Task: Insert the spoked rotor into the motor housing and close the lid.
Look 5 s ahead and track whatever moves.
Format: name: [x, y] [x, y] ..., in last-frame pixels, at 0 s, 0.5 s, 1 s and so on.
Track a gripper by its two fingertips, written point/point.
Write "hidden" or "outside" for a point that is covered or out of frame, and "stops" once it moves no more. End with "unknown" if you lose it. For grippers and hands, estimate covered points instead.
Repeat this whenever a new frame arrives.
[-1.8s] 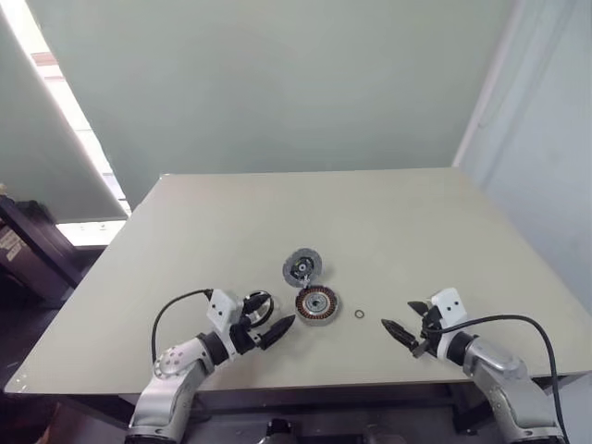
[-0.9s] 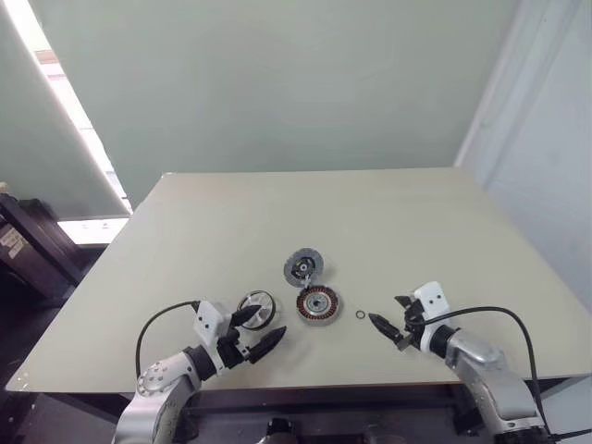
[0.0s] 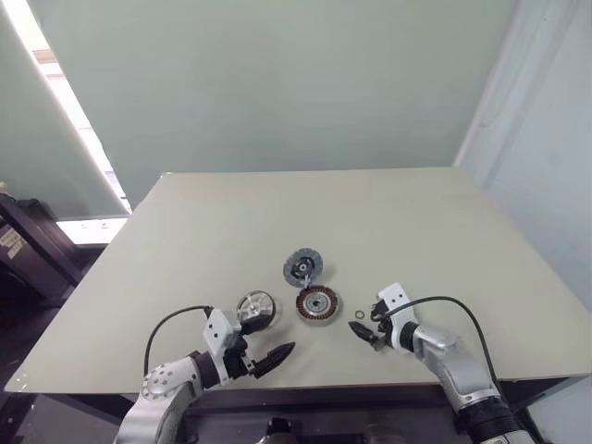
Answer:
small black ring washer: [360, 314] [360, 314] [354, 300] [349, 287] [327, 294] [315, 302] stops
left gripper: [273, 315]/[295, 342] [274, 316]/[297, 344] [270, 312]/[293, 339] [265, 308]/[290, 333] [260, 306]/[284, 331] stops
right gripper: [349, 322]/[373, 305] [353, 319]/[364, 312] [350, 305]/[358, 298] [347, 290]/[353, 285] [326, 297]/[332, 292] [314, 304]/[320, 299] stops

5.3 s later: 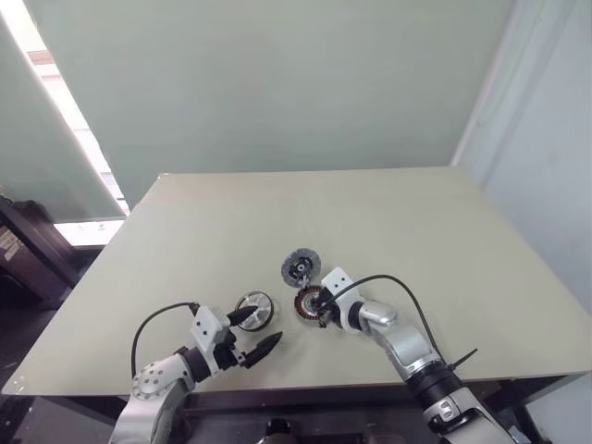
right gripper: [313, 304]/[318, 299] [313, 304]/[318, 299] [313, 304]/[318, 299] [313, 304]/[318, 299] [313, 304]/[318, 299] [312, 304]/[318, 299] [311, 304]/[318, 299] [309, 306]/[318, 297] [301, 311]/[319, 292] [308, 300]/[314, 295] [312, 303]/[316, 300]

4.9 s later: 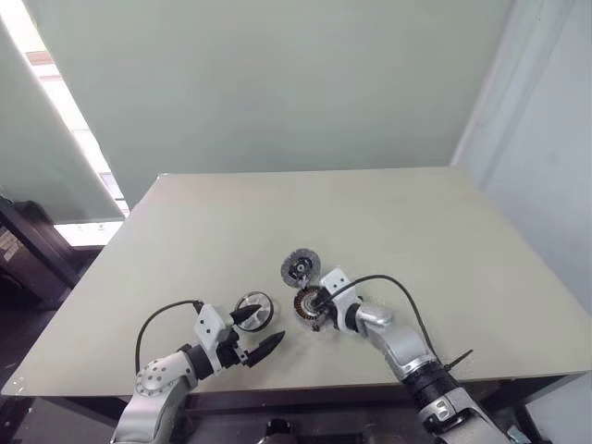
silver spoked rotor: [254, 311] [254, 311] [255, 311] [256, 310] [259, 309] [262, 306] [265, 304] [262, 298] [271, 293] [295, 297] [310, 296]
left gripper: [261, 305]/[285, 331] [256, 309]/[280, 331] [238, 326]/[260, 331] [252, 321]/[261, 324] [262, 311]/[265, 314] [266, 301]/[269, 304] [268, 297]/[270, 299] [262, 294]/[265, 297] [270, 289]/[273, 292] [294, 293]/[297, 297] [309, 292]/[311, 296]
right gripper: [312, 303]/[316, 300] [312, 302]/[317, 298] [312, 297]/[317, 293] [311, 296]/[315, 293] [314, 301]/[318, 297] [315, 301]/[319, 298] [315, 302]/[319, 298] [315, 302]/[319, 298] [325, 303]/[329, 300] [343, 308]/[346, 305] [349, 313]/[352, 310]

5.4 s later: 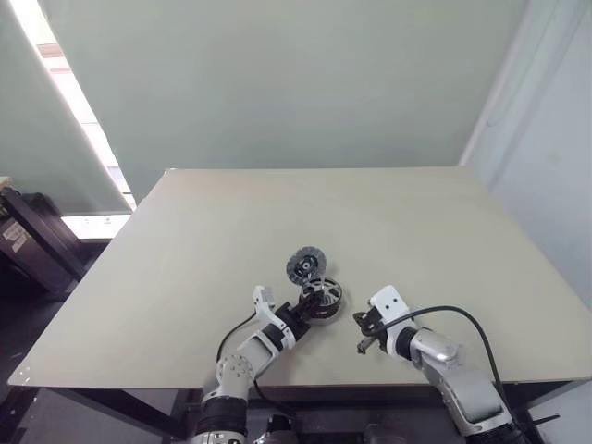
silver spoked rotor: [321, 295] [319, 296] [318, 295] [318, 295] [320, 299] [327, 324] [335, 351] [337, 356] [337, 356] [336, 356] [334, 349]
left gripper: [320, 291]/[323, 295] [318, 292]/[321, 296] [317, 292]/[319, 295] [317, 291]/[320, 295] [323, 290]/[326, 294] [322, 284]/[325, 288] [322, 263]/[331, 267] [318, 277]/[337, 296] [317, 322]/[322, 365] [315, 343]/[308, 385] [323, 346]/[319, 372]
right gripper: [353, 316]/[357, 314] [355, 316]/[358, 313] [355, 316]/[359, 313] [355, 315]/[359, 312] [354, 315]/[358, 311] [352, 312]/[356, 308] [349, 312]/[353, 308] [349, 312]/[352, 308] [362, 308]/[365, 304] stops

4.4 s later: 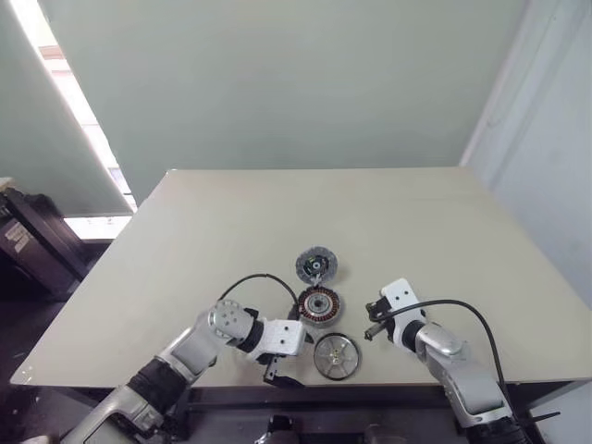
silver spoked rotor: [337, 356] [334, 354] [335, 329] [345, 300] [308, 277] [318, 291] [320, 290] [319, 290] [315, 291] [305, 300] [293, 312]
left gripper: [314, 341]/[305, 387] [322, 350]/[317, 379] [327, 333]/[327, 344] [340, 305]/[341, 315] [305, 279]/[308, 284] [314, 288]/[318, 292] [316, 286]/[320, 291] [318, 286]/[322, 290] [320, 285]/[323, 290] [312, 294]/[314, 299] [297, 311]/[300, 315]

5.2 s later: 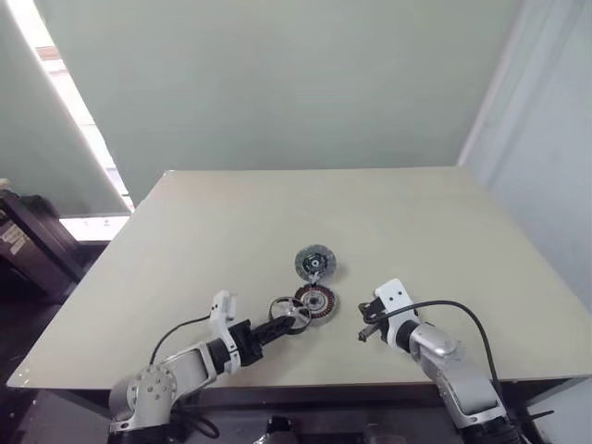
silver spoked rotor: [290, 315] [294, 311] [298, 304] [300, 290] [316, 294] [316, 293] [314, 293] [315, 295] [316, 300] stops
left gripper: [291, 317]/[294, 321] [293, 312]/[295, 316] [287, 314]/[290, 317] [291, 302]/[294, 305] [309, 303]/[311, 307] [309, 303]/[311, 307] [308, 303]/[310, 307] [308, 305]/[310, 309] [310, 300]/[312, 304] [304, 293]/[307, 298] [290, 290]/[296, 293]

